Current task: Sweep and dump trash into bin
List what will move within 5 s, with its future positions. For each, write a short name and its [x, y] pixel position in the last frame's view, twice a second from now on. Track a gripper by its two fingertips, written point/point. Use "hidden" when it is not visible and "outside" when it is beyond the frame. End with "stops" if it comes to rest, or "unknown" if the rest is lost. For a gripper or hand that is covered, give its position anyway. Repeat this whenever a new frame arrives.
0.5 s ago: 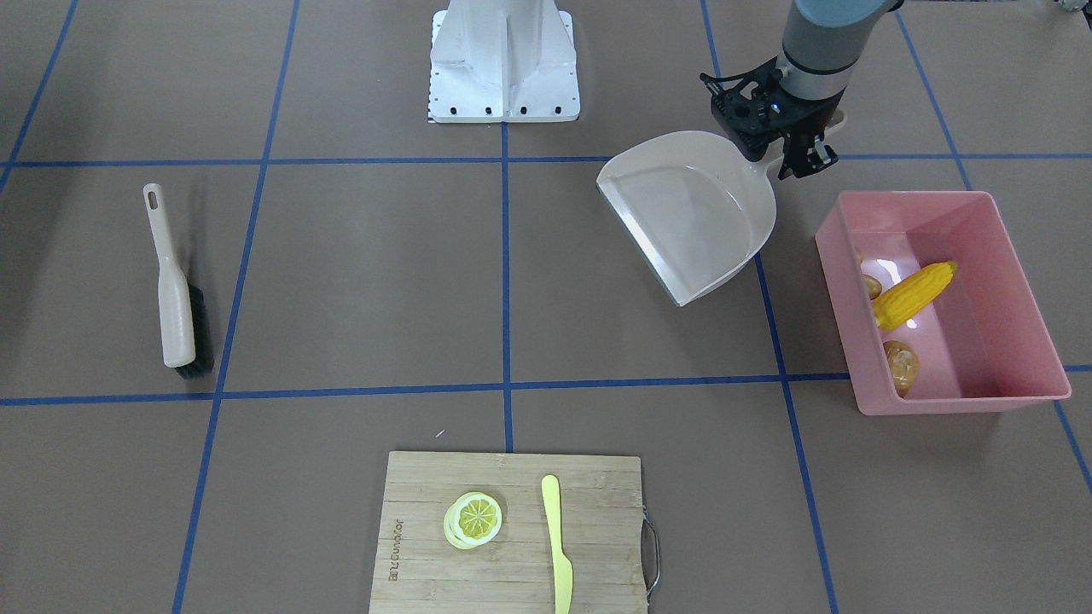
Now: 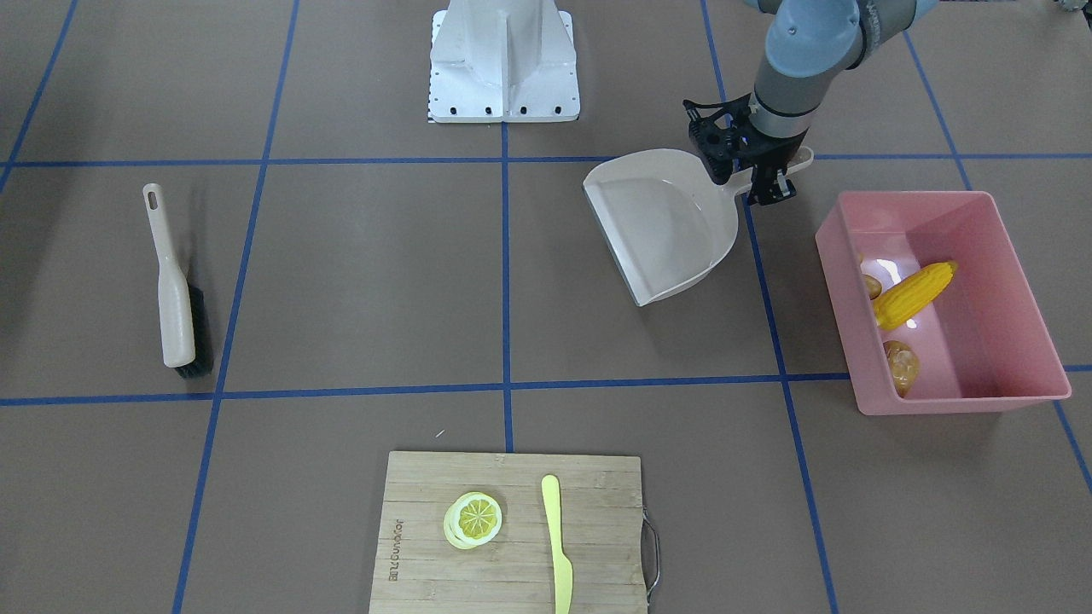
white dustpan: [671, 218] [651, 215] [632, 211] [617, 209] [614, 213] [615, 218] stops
robot's left gripper: [753, 202]/[745, 186] [723, 210]/[718, 194] [704, 216]/[701, 199] [695, 214]/[692, 197] [691, 215]/[688, 199] [690, 226]/[683, 189] [694, 225]/[683, 175] [742, 238]/[714, 188] [869, 266]/[811, 223] [1051, 263]/[965, 237] outside

